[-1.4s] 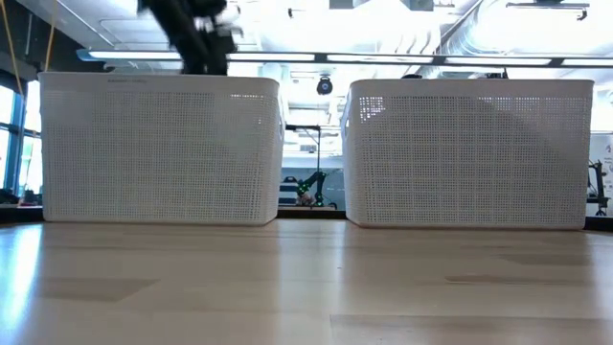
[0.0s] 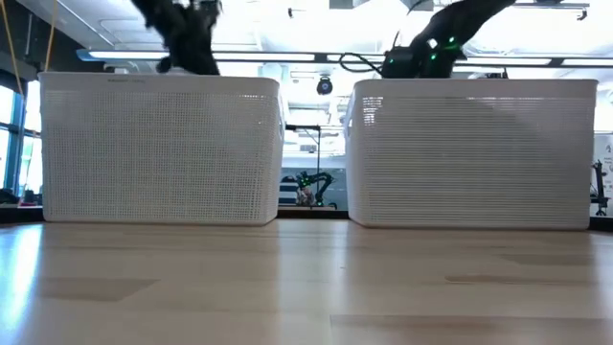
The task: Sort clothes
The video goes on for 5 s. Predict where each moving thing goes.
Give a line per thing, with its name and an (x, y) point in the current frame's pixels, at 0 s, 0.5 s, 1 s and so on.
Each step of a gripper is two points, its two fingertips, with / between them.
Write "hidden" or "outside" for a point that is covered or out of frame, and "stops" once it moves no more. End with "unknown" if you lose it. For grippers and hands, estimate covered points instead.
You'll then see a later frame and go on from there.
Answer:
left gripper: (215, 85)/(221, 81) (208, 30)/(214, 21) outside (202, 8)/(206, 2) (201, 11)/(205, 3) (198, 14)/(203, 5) (198, 16)/(203, 7) (197, 18)/(202, 8) (201, 11)/(205, 4) (177, 4)/(180, 1) (153, 8)/(156, 3)
right gripper: (420, 131)/(414, 127) (456, 44)/(451, 40) outside outside (511, 11)/(509, 5) (492, 31)/(490, 25) (496, 39)/(494, 33) (500, 47)/(498, 41) (495, 74)/(493, 68) (495, 85)/(493, 78) (497, 83)/(495, 76)

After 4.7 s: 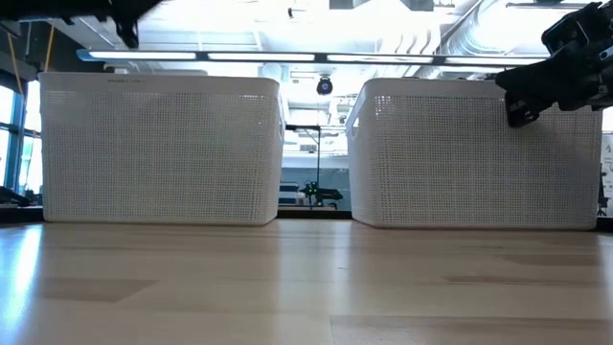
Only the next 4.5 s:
left gripper: (159, 2)/(163, 0) (148, 11)/(151, 5) (141, 48)/(144, 42) (145, 75)/(146, 68) stops

